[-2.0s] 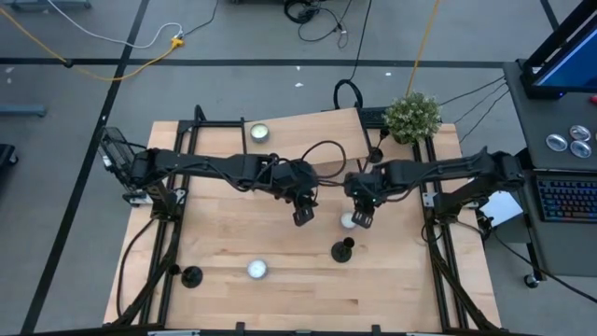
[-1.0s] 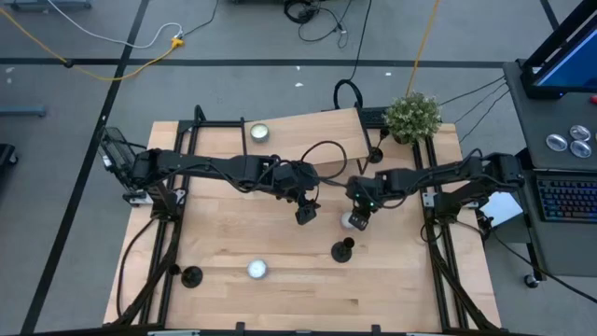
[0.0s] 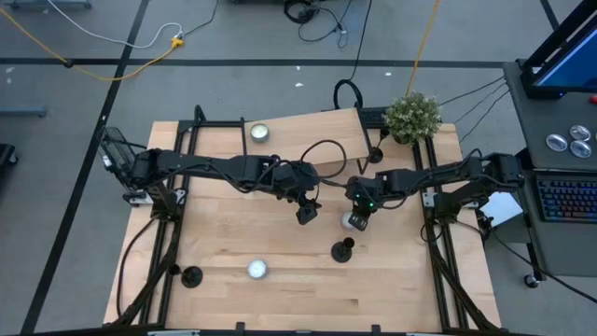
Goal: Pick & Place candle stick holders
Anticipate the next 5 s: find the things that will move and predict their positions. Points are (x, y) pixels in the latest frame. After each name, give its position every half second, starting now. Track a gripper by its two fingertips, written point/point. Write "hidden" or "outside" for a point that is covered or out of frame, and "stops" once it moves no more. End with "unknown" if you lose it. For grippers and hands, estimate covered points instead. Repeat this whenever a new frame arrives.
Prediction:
pale lavender candle in tin: (348, 220) (351, 221) (347, 216) (342, 211) (339, 207) (336, 203) (334, 201) stops
robot's left gripper: (314, 188)/(321, 205) (314, 188)/(321, 205) (314, 188)/(321, 205) (314, 186)/(320, 203) (321, 183)/(327, 203) (335, 193)/(341, 215) (338, 193)/(342, 215) (337, 195)/(341, 218) (337, 195)/(340, 212) stops
robot's right gripper: (353, 215)/(355, 212) (354, 216)/(355, 214) (351, 215)/(351, 214) (341, 190)/(341, 190) (336, 190)/(336, 190) (336, 192)/(336, 192) stops

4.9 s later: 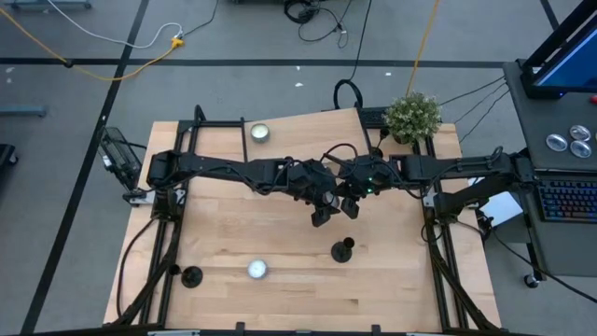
pale lavender candle in tin: (331, 199) hidden hidden hidden (260, 152) stops
robot's left gripper: (335, 193)/(339, 209) (312, 166)/(321, 183) (270, 149)/(286, 161) (267, 145)/(279, 151) (268, 140)/(278, 148) (258, 204)/(262, 209) (252, 249)/(256, 253) (248, 254)/(257, 263) (255, 245)/(260, 257) (256, 247)/(258, 260) (263, 254)/(263, 260)
robot's right gripper: (332, 194)/(332, 193) (344, 188)/(346, 184) (348, 192)/(349, 188) (346, 191)/(347, 187) (346, 190)/(347, 187) (346, 188)/(347, 183) (346, 185)/(348, 181) (352, 183)/(353, 178) stops

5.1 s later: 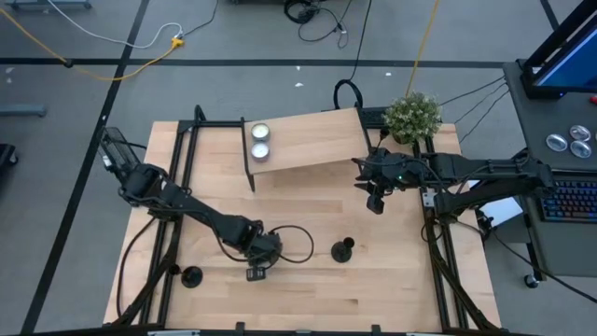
pale blue candle in tin: (257, 270) (258, 270) (261, 271) (261, 272) (263, 262) (270, 211) (277, 160) (278, 134) (276, 142) stops
robot's left gripper: (263, 256)/(263, 258) (263, 261)/(263, 261) (263, 264)/(263, 264) (262, 263)/(262, 268) (263, 265)/(263, 265) (271, 242)/(271, 242) (277, 156)/(277, 156) (275, 126)/(275, 126) (273, 134)/(273, 134) (271, 132)/(272, 133) (272, 120)/(277, 128)

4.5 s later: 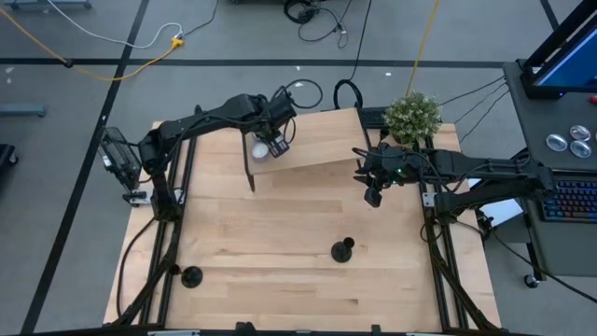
black candlestick holder: (188, 275) (188, 275) (188, 275) (188, 275) (188, 275) (188, 275) (188, 275) (188, 275) (188, 275) (217, 252) (262, 217)
robot's left gripper: (271, 132)/(272, 133) (272, 120)/(277, 128) (258, 166)/(263, 175) (232, 222)/(237, 227) (185, 257)/(192, 262) (158, 261)/(166, 265) (164, 260)/(172, 265) (165, 266)/(172, 271) (177, 269)/(178, 270) (204, 252)/(205, 252) (246, 210)/(246, 211)
robot's right gripper: (354, 177)/(356, 173) (354, 177)/(356, 173) (354, 178)/(356, 173) (354, 177)/(355, 173) (354, 178)/(355, 173) (354, 178)/(355, 173) (353, 177)/(355, 173) (354, 177)/(355, 173) (353, 177)/(354, 172) (342, 180)/(342, 175) (328, 186)/(328, 180)

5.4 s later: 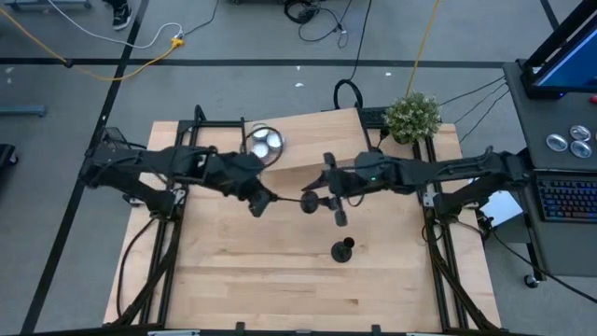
black candlestick holder: (298, 201) (308, 198) (311, 198) (312, 196) (312, 194) (314, 190) (313, 162) (322, 130) (340, 105) stops
robot's left gripper: (275, 195)/(275, 196) (289, 191)/(290, 192) (293, 191)/(293, 192) (296, 190)/(296, 191) (296, 190)/(296, 191) (292, 184)/(296, 190) (276, 170)/(282, 180) (246, 161)/(256, 172) stops
robot's right gripper: (305, 201)/(303, 191) (298, 202)/(297, 191) (301, 197)/(300, 189) (301, 196)/(301, 188) (301, 192)/(301, 190) (302, 188)/(302, 187) (303, 170)/(303, 170) (308, 105)/(308, 105) (332, 94)/(332, 94) (339, 92)/(339, 92) (339, 91)/(339, 91)

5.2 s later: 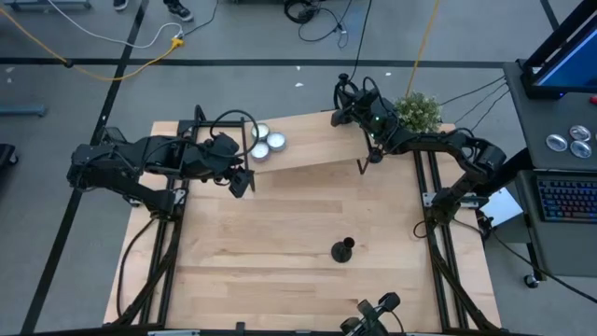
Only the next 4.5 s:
robot's right gripper: (338, 92)/(339, 91) (336, 96)/(339, 95) (334, 97)/(341, 93) (333, 99)/(344, 92) (333, 104)/(347, 94) (343, 111)/(357, 100) (358, 130)/(371, 118) (377, 131)/(392, 125) (379, 134)/(394, 131) (381, 133)/(395, 134)

